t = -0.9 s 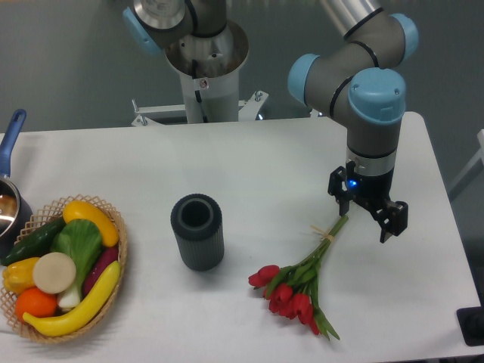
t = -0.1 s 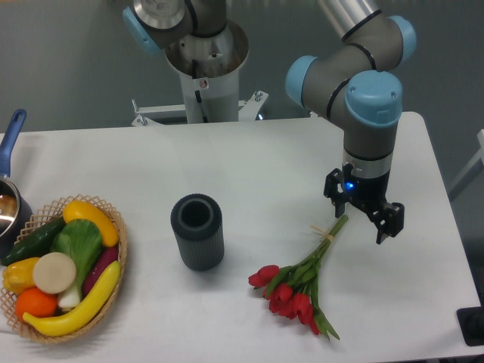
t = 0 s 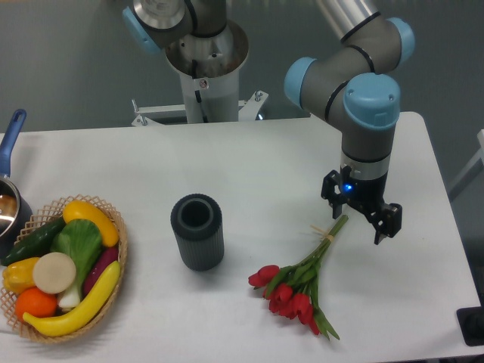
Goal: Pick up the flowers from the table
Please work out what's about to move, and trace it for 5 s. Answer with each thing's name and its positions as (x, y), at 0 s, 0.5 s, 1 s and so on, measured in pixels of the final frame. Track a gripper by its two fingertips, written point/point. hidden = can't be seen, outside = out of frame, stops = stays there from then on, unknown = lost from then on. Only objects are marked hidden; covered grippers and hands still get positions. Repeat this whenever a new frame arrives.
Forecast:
red tulip bouquet: (299, 284) (299, 284) (299, 284) (299, 284) (299, 284) (300, 283) (300, 283) (300, 283) (297, 279) (291, 270) (288, 238)
gripper: (376, 239)/(338, 216) (355, 256)/(318, 232) (335, 267)/(298, 246) (332, 273)/(294, 253) (322, 269)/(291, 244) (324, 271)/(292, 247) (318, 270)/(298, 255) (312, 266)/(308, 263) (320, 266)/(315, 262) (305, 256)/(298, 253) (293, 232)/(286, 229)

